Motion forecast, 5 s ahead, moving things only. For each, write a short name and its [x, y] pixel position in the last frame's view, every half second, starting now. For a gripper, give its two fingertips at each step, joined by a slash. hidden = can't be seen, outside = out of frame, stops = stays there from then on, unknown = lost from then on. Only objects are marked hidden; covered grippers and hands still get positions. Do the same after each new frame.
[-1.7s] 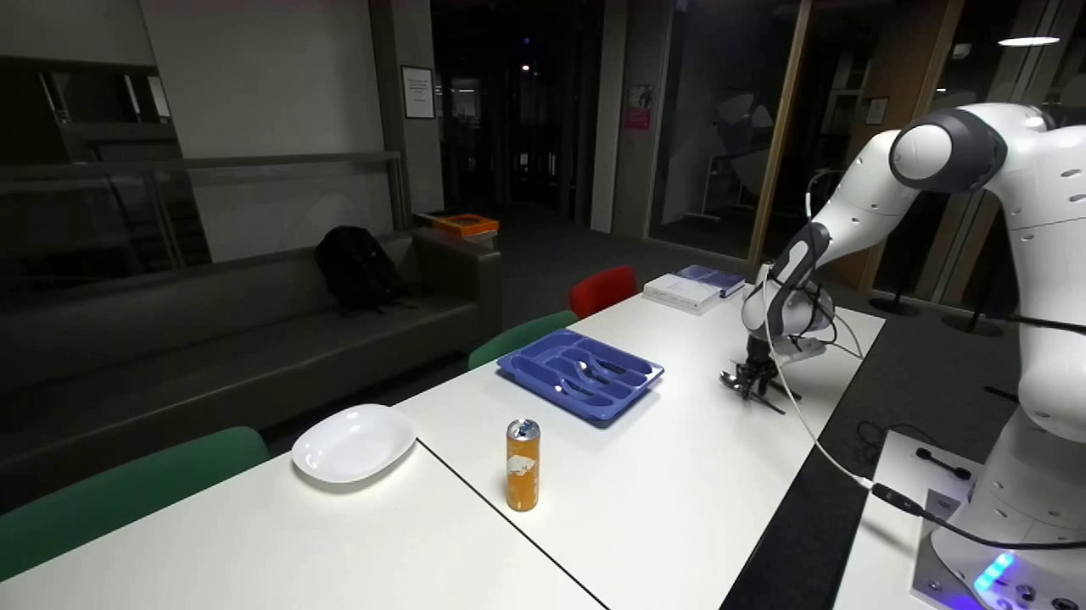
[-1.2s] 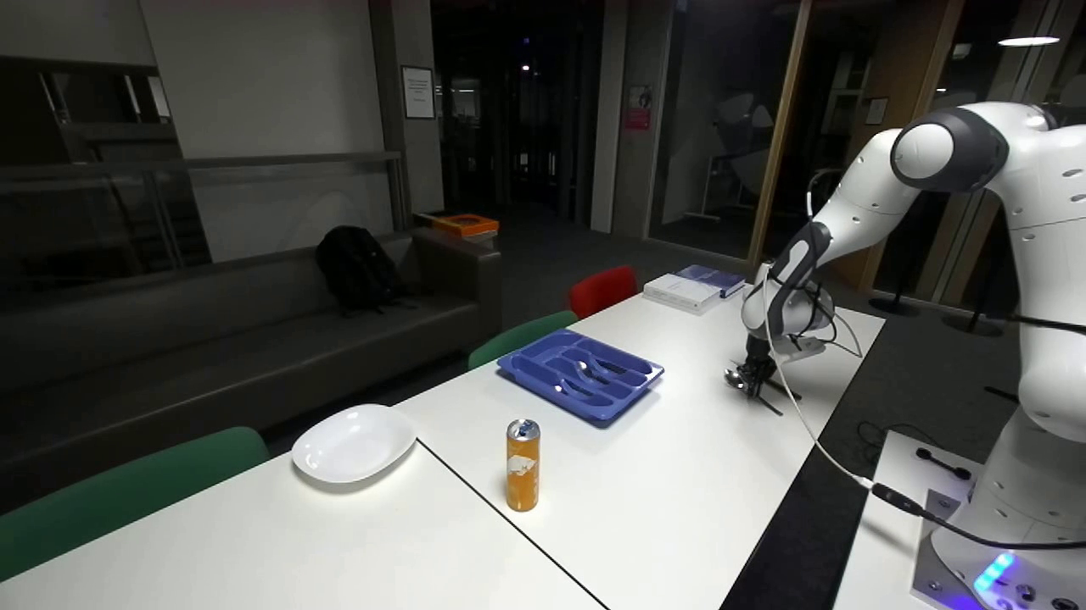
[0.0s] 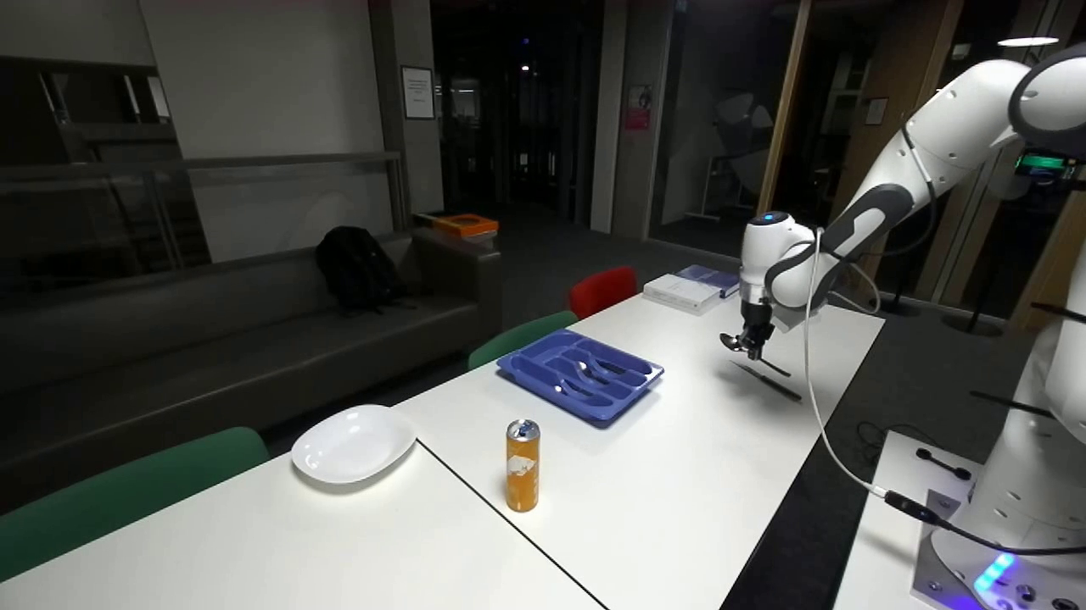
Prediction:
metal spoon with dark handle: [753, 356] [737, 357] [722, 357] [715, 356] [682, 351] [648, 339] [618, 339] [607, 343] [607, 347] stops
gripper: [755, 357]/[752, 358] [737, 353]/[735, 354] [722, 358]/[721, 360] [721, 359]/[719, 360] [686, 353]/[684, 354] [649, 339]/[647, 340] [618, 339]/[616, 341] [610, 345]/[608, 346] [608, 348]/[606, 350] stops

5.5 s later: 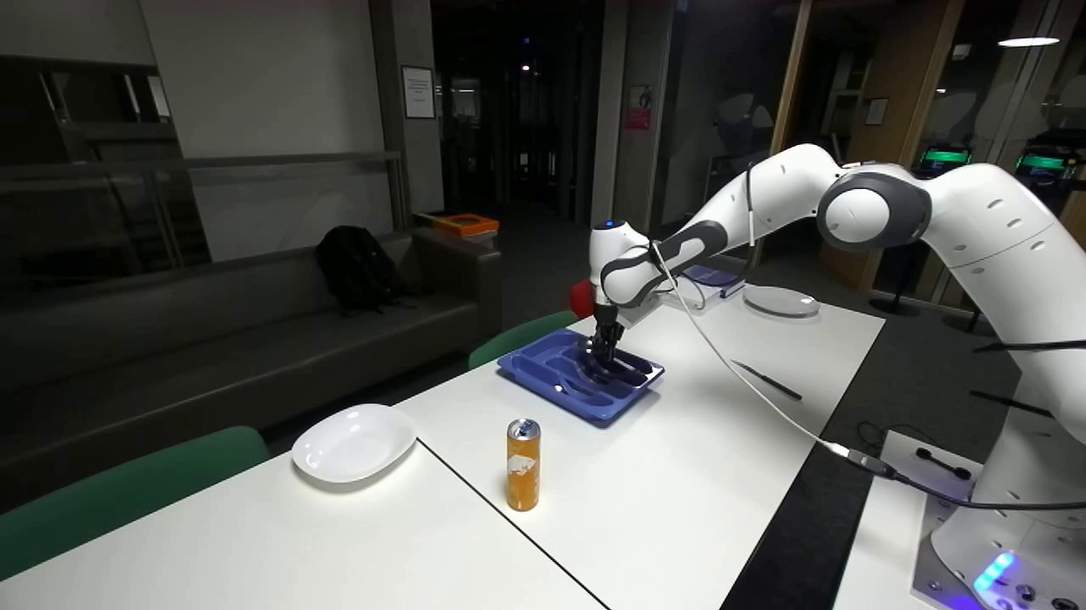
gripper: [610, 357]/[608, 359] [608, 362]/[607, 363] [602, 360]/[601, 361] [604, 366]/[603, 368] [607, 365]/[598, 374] [609, 341]/[589, 357] [632, 335]/[608, 347] [679, 348]/[653, 353] [715, 351]/[686, 349] [727, 353]/[697, 352] [727, 355]/[697, 354]

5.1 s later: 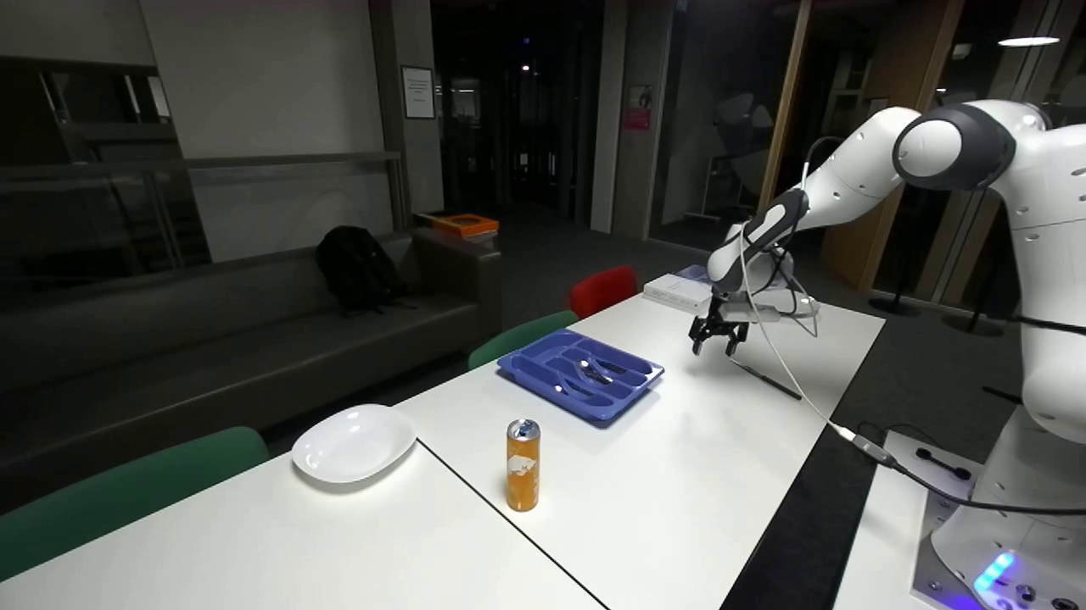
gripper: [728, 355]/[697, 354] [744, 344]/[713, 343] [769, 354]/[737, 353] [786, 363]/[755, 365] [794, 362]/[766, 370] [783, 365]/[761, 373] [783, 365]/[762, 372] [783, 367]/[762, 373] [790, 369]/[767, 374] [792, 375]/[768, 380] [788, 379]/[764, 384]

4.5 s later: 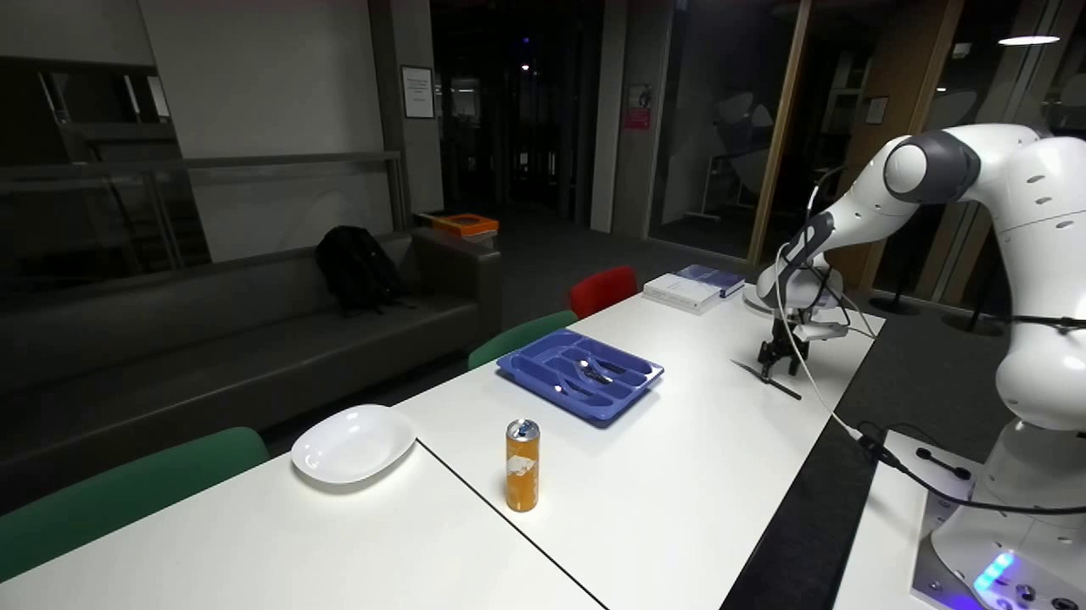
gripper: [793, 375]/[768, 379] [788, 379]/[764, 384] [783, 383]/[768, 386] [775, 386]/[775, 386] [772, 384]/[772, 384] [776, 380]/[774, 380] [784, 371]/[777, 372] [804, 362]/[783, 368] [809, 364]/[786, 374] [803, 371]/[782, 382] [800, 369]/[779, 380]

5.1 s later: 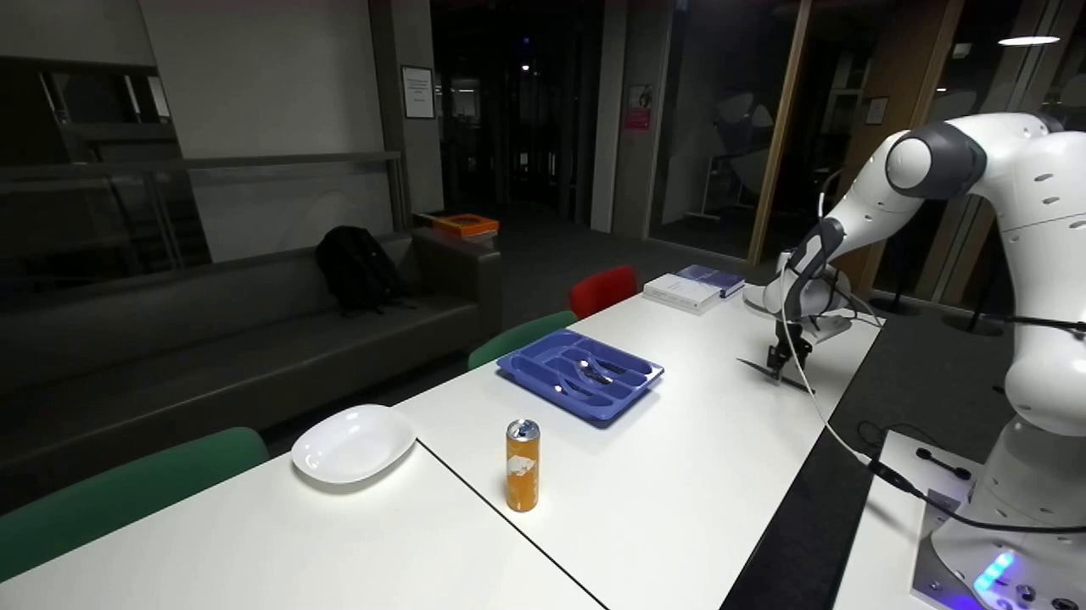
knife with dark handle: [777, 376] [777, 376] [777, 376] [777, 376] [777, 376] [778, 375] [780, 374] [780, 369] [777, 352] [774, 335] [747, 344]
gripper: [800, 369]/[779, 380] [799, 369]/[778, 380] [800, 370]/[779, 381] [802, 367]/[781, 379] [802, 369]/[782, 380] [798, 375]/[785, 382] [794, 379]/[792, 381] [794, 378]/[792, 379] [797, 356]/[795, 358] [789, 340]/[786, 342] [759, 347]/[757, 349]

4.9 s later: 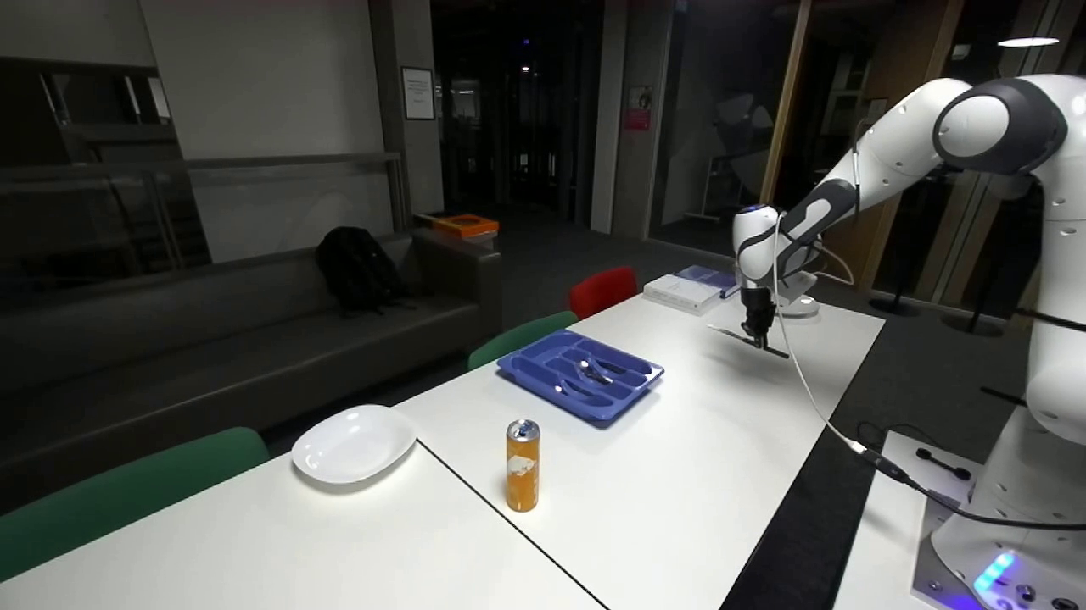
knife with dark handle: [750, 342] [728, 356] [728, 363] [721, 364] [686, 370] [651, 378] [631, 377] [613, 376] stops
gripper: [763, 345]/[761, 347] [742, 360]/[740, 363] [742, 367]/[740, 370] [740, 368]/[738, 371] [699, 377]/[697, 380] [664, 380]/[662, 383] [639, 361]/[636, 363] [620, 381]/[617, 384] [605, 383]/[602, 385] [614, 375]/[611, 377] [625, 369]/[622, 372]

